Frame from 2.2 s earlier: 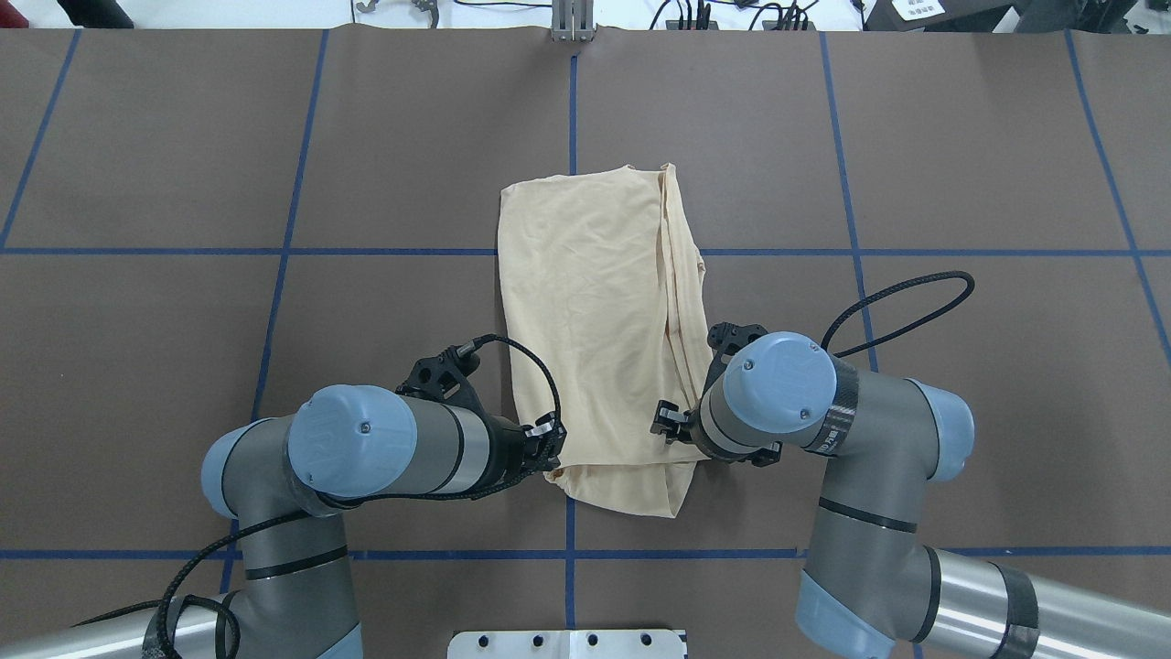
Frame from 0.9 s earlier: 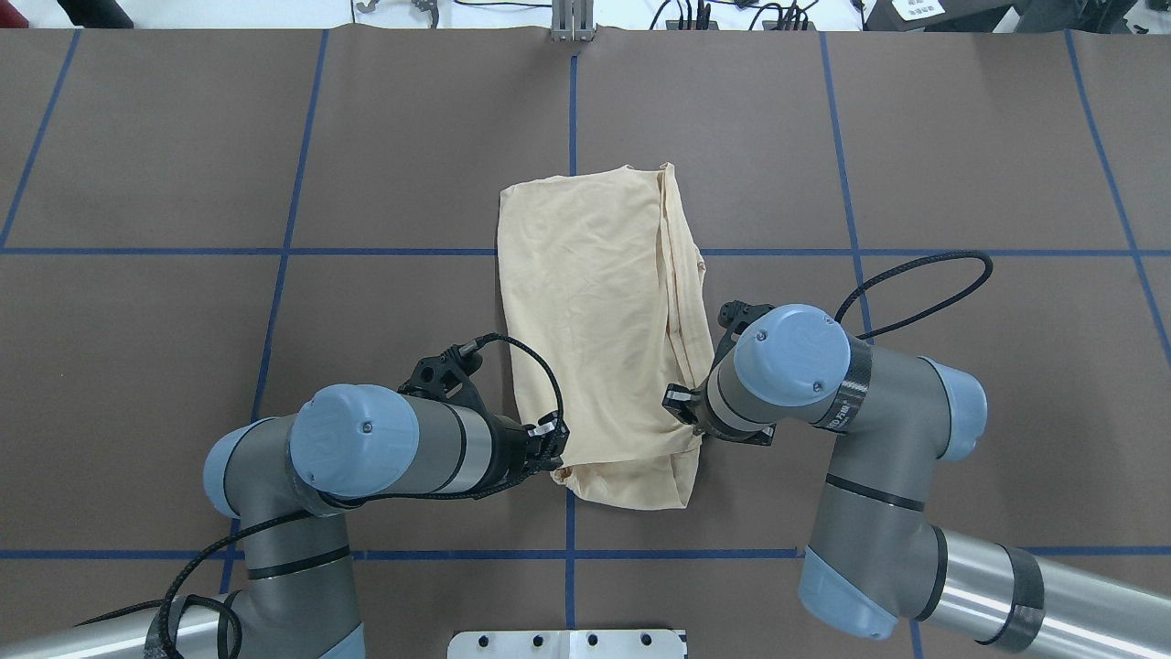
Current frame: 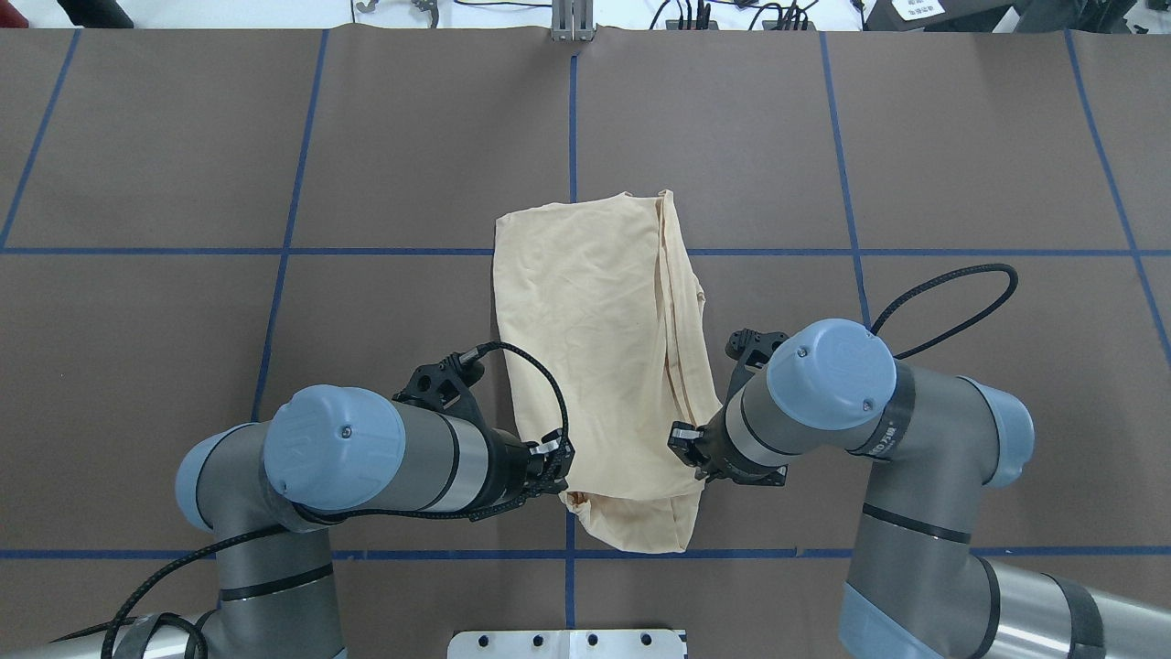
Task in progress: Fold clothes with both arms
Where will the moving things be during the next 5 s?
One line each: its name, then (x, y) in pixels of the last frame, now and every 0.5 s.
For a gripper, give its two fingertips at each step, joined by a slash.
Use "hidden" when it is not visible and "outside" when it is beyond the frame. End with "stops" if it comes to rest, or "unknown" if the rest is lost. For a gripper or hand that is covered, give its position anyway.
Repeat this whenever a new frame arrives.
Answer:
cream garment: (604, 364) (610, 376) (616, 388) (617, 349) (614, 321) (609, 308) (605, 300) stops
robot's left gripper: (561, 483)/(562, 482) (562, 533)/(564, 532) (563, 504)/(565, 503) (545, 367)/(547, 366) (552, 277)/(554, 276) (522, 241)/(524, 240) (515, 233)/(516, 232) (502, 222)/(527, 207) (441, 201)/(493, 168) (369, 192)/(425, 160) (343, 183)/(401, 154)
robot's right gripper: (702, 472)/(704, 473) (719, 523)/(722, 523) (722, 489)/(724, 490) (702, 375)/(705, 376) (677, 268)/(679, 269) (675, 243)/(678, 243) (674, 241)/(677, 242) (666, 224)/(686, 232) (618, 182)/(680, 207) (561, 260)/(630, 278) (549, 314)/(616, 325)

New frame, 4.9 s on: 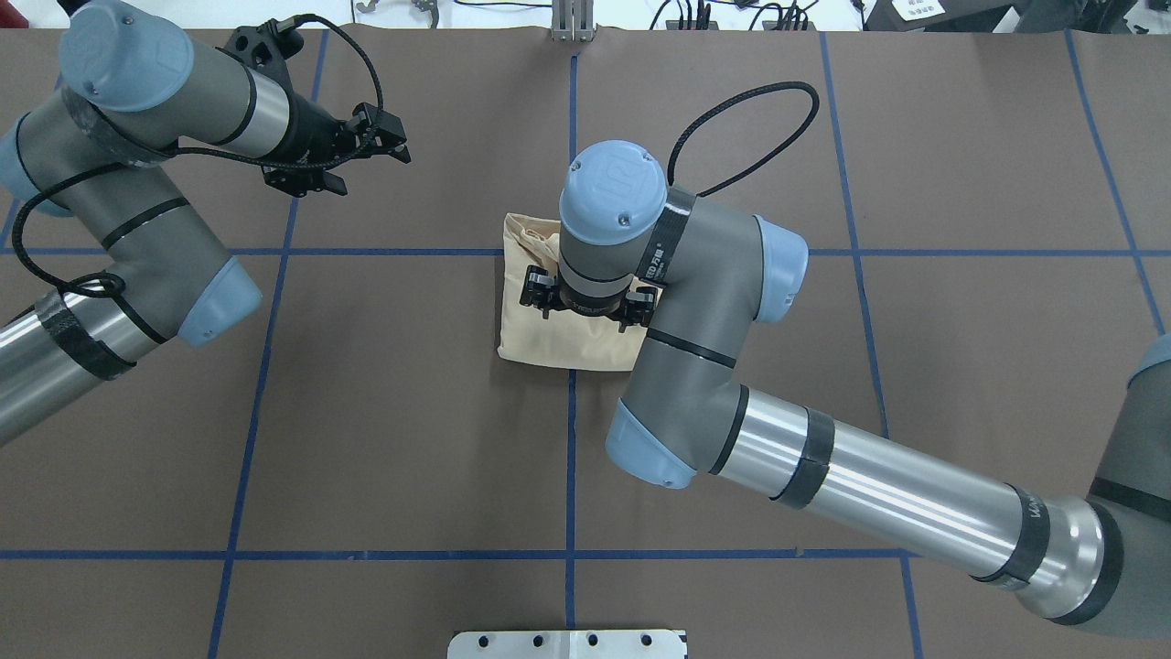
robot's left gripper: (347, 186)/(405, 157) (337, 178)/(396, 148) (338, 176)/(397, 145) (328, 181)/(387, 150) (258, 194)/(318, 165) (77, 174)/(146, 166) outside outside outside outside outside
robot's right gripper: (550, 312)/(619, 324) (550, 302)/(616, 308) (574, 244)/(636, 248) (579, 187)/(640, 188) (633, 136)/(700, 138) (782, 137)/(855, 133) (935, 142)/(1015, 139) (1061, 153)/(1140, 137) (1093, 187)/(1169, 174) (1117, 215)/outside outside

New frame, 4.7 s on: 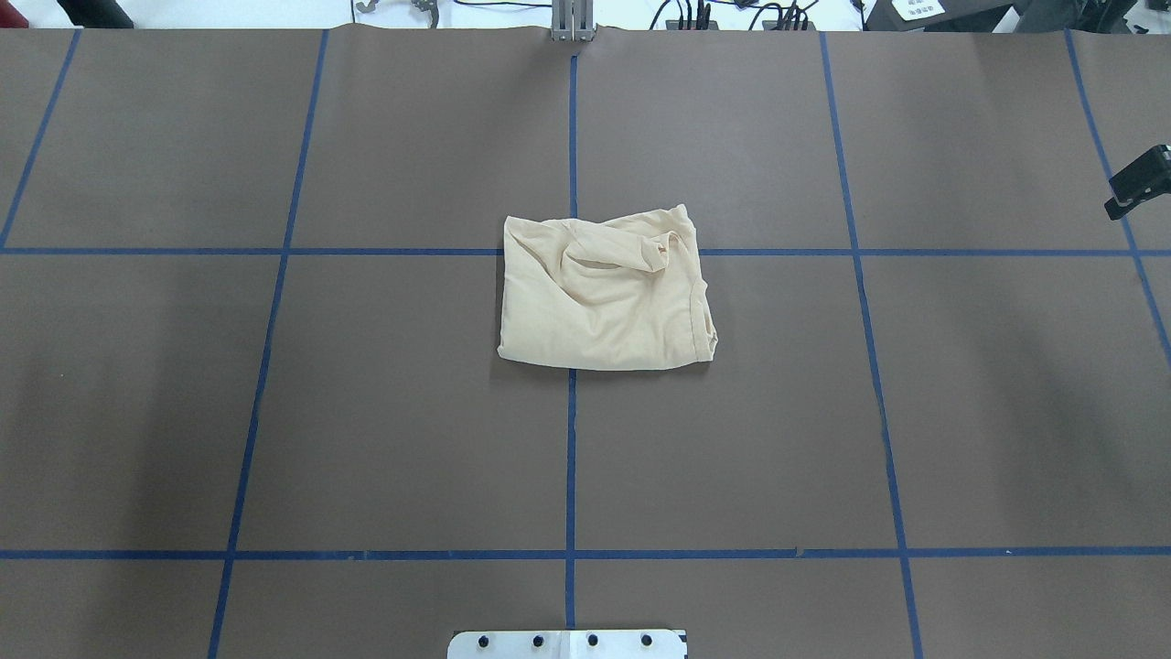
robot's right gripper: (1148, 222)/outside outside outside outside outside outside outside outside stops

